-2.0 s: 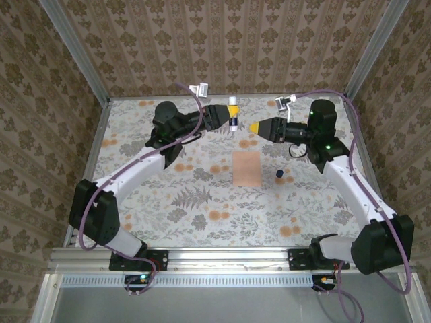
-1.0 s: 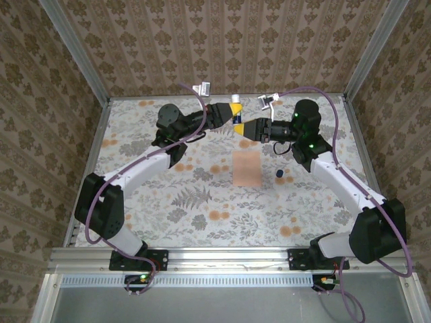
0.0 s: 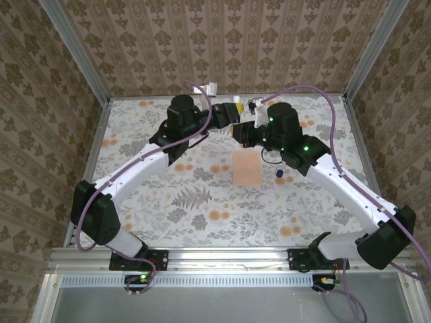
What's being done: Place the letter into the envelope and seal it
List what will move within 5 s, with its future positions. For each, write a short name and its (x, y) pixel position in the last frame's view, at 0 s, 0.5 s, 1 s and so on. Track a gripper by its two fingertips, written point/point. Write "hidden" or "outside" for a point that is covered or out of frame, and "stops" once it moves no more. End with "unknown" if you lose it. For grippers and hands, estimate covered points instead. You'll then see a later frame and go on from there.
robot's left gripper: (240, 109)/(243, 109) (235, 117)/(239, 116) (233, 114)/(235, 113) (245, 113)/(244, 114) (244, 111)/(244, 112) (245, 110)/(244, 110) (246, 110)/(245, 110) (246, 110)/(246, 111) (243, 106)/(245, 107) (237, 113)/(240, 112) (240, 116)/(243, 116)
robot's right gripper: (231, 129)/(235, 128) (230, 135)/(234, 134) (243, 125)/(256, 124) (249, 129)/(252, 128) (239, 133)/(240, 131) (237, 131)/(238, 129) (237, 128)/(238, 127) (237, 128)/(239, 128) (232, 124)/(236, 123) (232, 130)/(236, 129) (227, 139)/(240, 135)

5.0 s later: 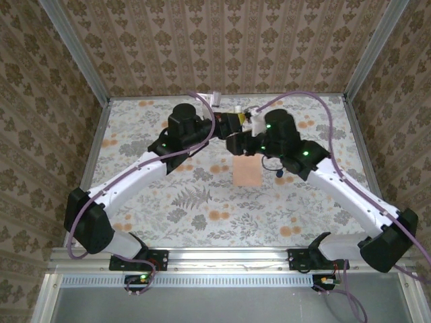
blue and white glue stick: (236, 120) (232, 131) (234, 144) (236, 156) (235, 160) (233, 159) (231, 158) stops
robot's left gripper: (240, 116)/(243, 117) (236, 128)/(238, 131) (240, 154)/(243, 158) (240, 152)/(243, 156) (240, 154)/(243, 159) (235, 155)/(238, 159) (233, 155)/(236, 159) stops
robot's right gripper: (227, 139)/(240, 135) (263, 135)/(275, 135) (269, 146)/(284, 150) (274, 150)/(289, 155) (277, 159)/(291, 164) (279, 168)/(291, 172) (275, 169)/(286, 171) (276, 172)/(286, 173) stops

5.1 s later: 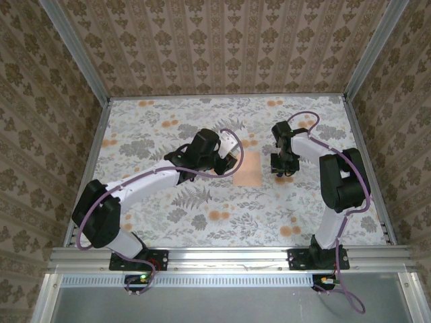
blue and white glue stick: (230, 156) (230, 156) (230, 157) (230, 163) (230, 168) (230, 169) (231, 168) stops
dark blue glue cap: (279, 174) (279, 173) (277, 171) (270, 163) (262, 156) (255, 158) (254, 161) stops
robot's left gripper: (231, 156)/(234, 159) (231, 155)/(234, 158) (232, 156)/(235, 159) (235, 163)/(237, 167) (237, 170)/(238, 174) (238, 170)/(239, 174) (240, 169)/(241, 173) stops
robot's right gripper: (276, 172)/(284, 173) (277, 171)/(283, 171) (278, 169)/(283, 169) (274, 159)/(278, 159) (262, 153)/(265, 154) (255, 155)/(258, 158) (254, 159)/(257, 161) (252, 158)/(255, 160) (252, 160)/(255, 162) stops

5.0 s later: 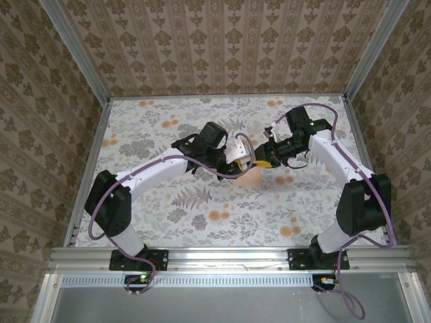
dark blue glue cap: (251, 162) (251, 162) (249, 162) (247, 162) (246, 162) (245, 161) (244, 162) (242, 162) (240, 161) stops
robot's right gripper: (252, 161)/(254, 164) (250, 161)/(253, 163) (249, 161)/(251, 164) (246, 164)/(249, 166) (244, 164)/(247, 166) (243, 163)/(245, 165) (242, 161)/(244, 163) (240, 160)/(242, 163) stops

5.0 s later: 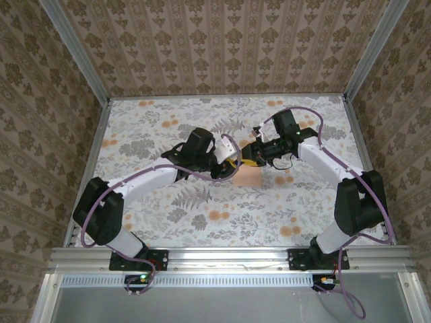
blue and white glue stick: (226, 168) (226, 168) (226, 168) (225, 166) (222, 164) (209, 163) (197, 162) (192, 166) (192, 170) stops
robot's left gripper: (235, 165)/(237, 169) (235, 166)/(237, 169) (235, 166)/(237, 170) (236, 164)/(238, 167) (234, 160)/(236, 164) (221, 157)/(224, 160) (200, 160)/(204, 160) (192, 167)/(196, 167) stops
robot's right gripper: (238, 160)/(241, 162) (238, 160)/(240, 162) (237, 161)/(240, 162) (239, 158)/(243, 161) (241, 154)/(249, 161) (249, 149)/(257, 157) (250, 149)/(258, 156) (252, 151)/(260, 158) (254, 150)/(261, 158) (254, 153)/(262, 160) (254, 154)/(262, 162)

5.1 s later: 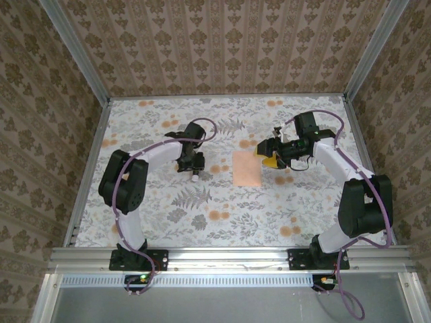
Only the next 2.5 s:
robot's left gripper: (194, 168)/(198, 168) (194, 169)/(199, 168) (191, 168)/(201, 167) (175, 136)/(198, 135) (145, 143)/(170, 143) (134, 148)/(158, 149)
robot's right gripper: (255, 154)/(263, 162) (255, 155)/(263, 162) (255, 154)/(264, 162) (255, 148)/(270, 158) (280, 131)/(303, 137) (291, 150)/(315, 151)

